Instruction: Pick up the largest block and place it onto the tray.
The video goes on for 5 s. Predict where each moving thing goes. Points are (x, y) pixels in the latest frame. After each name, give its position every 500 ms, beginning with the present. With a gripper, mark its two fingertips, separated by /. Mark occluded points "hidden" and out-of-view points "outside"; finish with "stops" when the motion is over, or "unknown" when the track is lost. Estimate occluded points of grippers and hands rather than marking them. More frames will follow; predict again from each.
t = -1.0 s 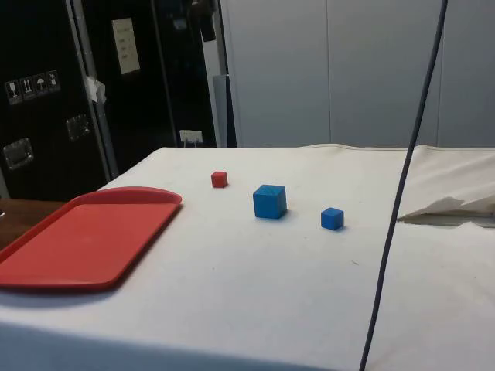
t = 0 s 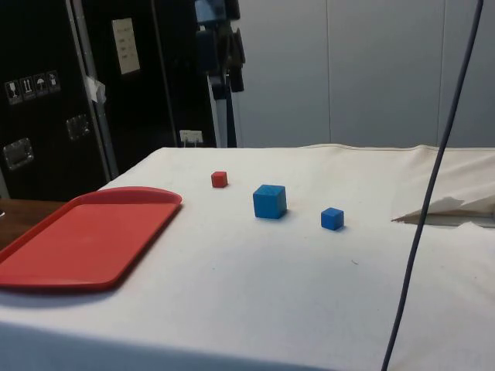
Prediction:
large blue block: (270, 202) (270, 202) (270, 202) (270, 202) (270, 202) (270, 201) (273, 198) (264, 192) (242, 173) (218, 156) (190, 146)
black robot gripper: (220, 97)/(237, 89) (237, 120)/(252, 110) (254, 141)/(266, 128) (261, 152)/(272, 138) (260, 176)/(275, 160) (261, 194)/(278, 176) (264, 203)/(276, 188) (255, 199)/(267, 185) (233, 179)/(247, 166) (208, 162)/(224, 148) (179, 151)/(198, 138)

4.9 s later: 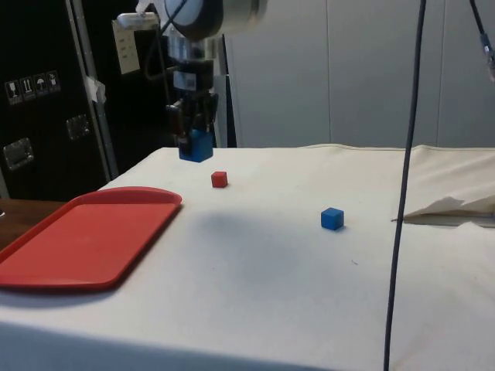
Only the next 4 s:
large blue block: (196, 145) (169, 146) (147, 156) (132, 178) (125, 199) (120, 212) stops
black robot gripper: (185, 151)/(203, 138) (158, 152)/(177, 139) (135, 162)/(155, 148) (119, 183)/(140, 168) (110, 203)/(133, 184) (103, 209)/(129, 188) (100, 195)/(127, 174) (97, 180)/(125, 161) (92, 157)/(128, 141)

